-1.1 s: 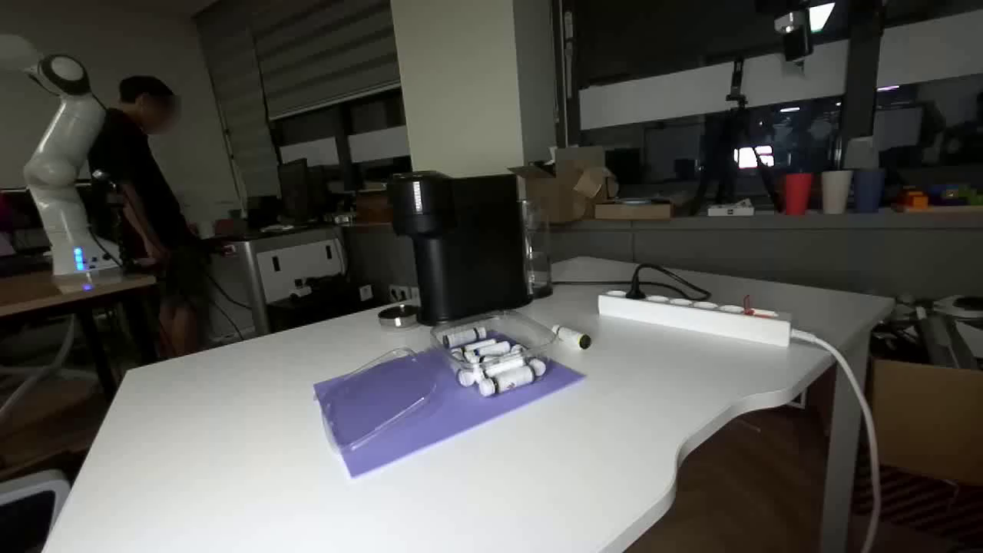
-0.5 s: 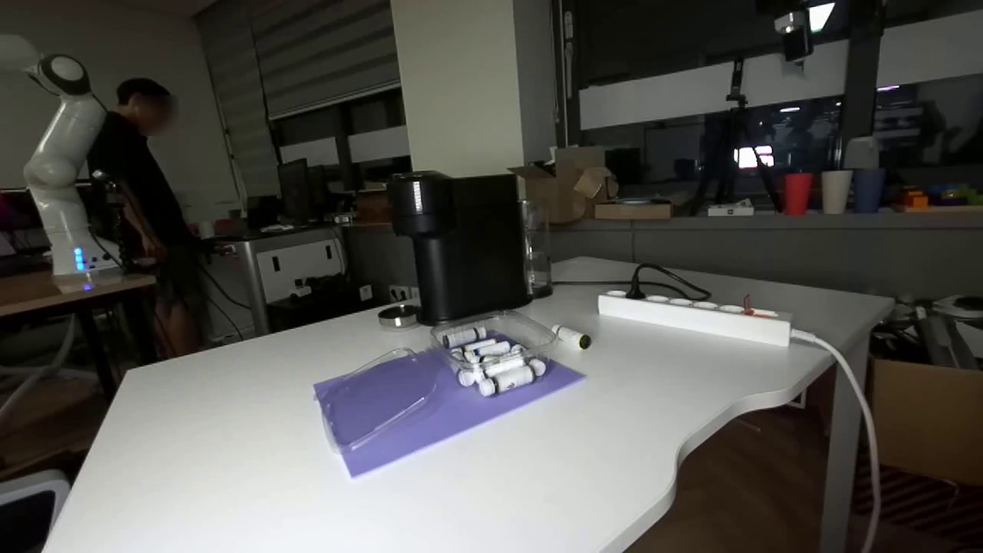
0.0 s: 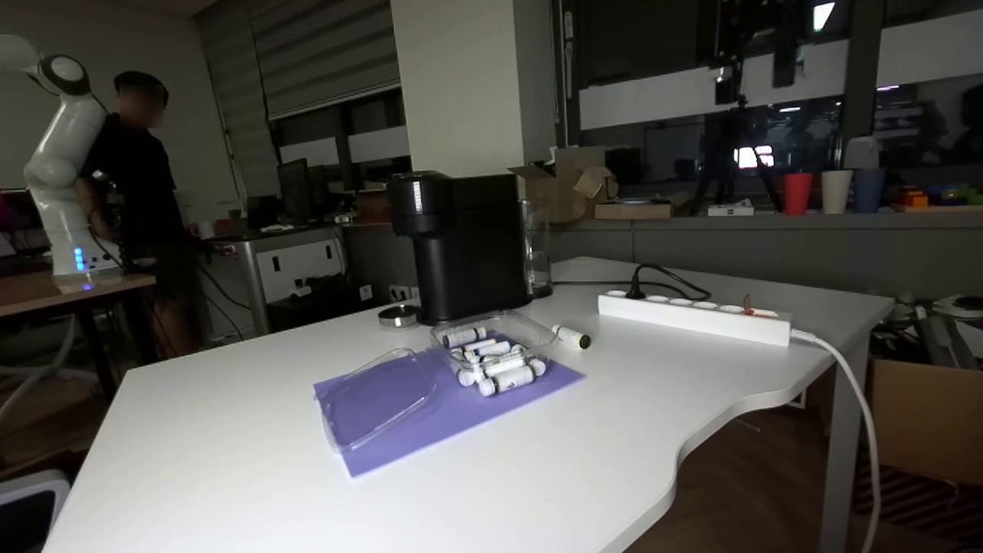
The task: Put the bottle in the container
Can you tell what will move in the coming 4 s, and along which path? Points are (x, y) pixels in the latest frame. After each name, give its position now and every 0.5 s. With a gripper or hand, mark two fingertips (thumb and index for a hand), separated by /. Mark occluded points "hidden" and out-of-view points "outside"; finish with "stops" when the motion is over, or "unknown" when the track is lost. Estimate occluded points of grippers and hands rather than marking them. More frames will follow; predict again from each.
small white bottle with dark cap: (571, 336) (571, 336) (571, 336) (571, 336) (571, 336) (571, 336) (572, 335) (577, 322) (549, 294)
black robot gripper: (727, 103)/(783, 86) (632, 209)/(676, 187) (604, 244)/(644, 222) (603, 243)/(643, 222) (577, 279)/(613, 257) (552, 330)/(586, 309) (551, 342)/(576, 328) (562, 328)/(577, 320) (535, 301)/(550, 293)
human hand on the left: (112, 232)/(111, 241) outside outside (159, 245)/(157, 255) (252, 234)/(264, 233) stops
human hand on the right: outside (201, 247)/(206, 255) (194, 242)/(201, 248) (178, 220)/(186, 220) (164, 121)/(170, 115) (189, 130)/(194, 125) stops

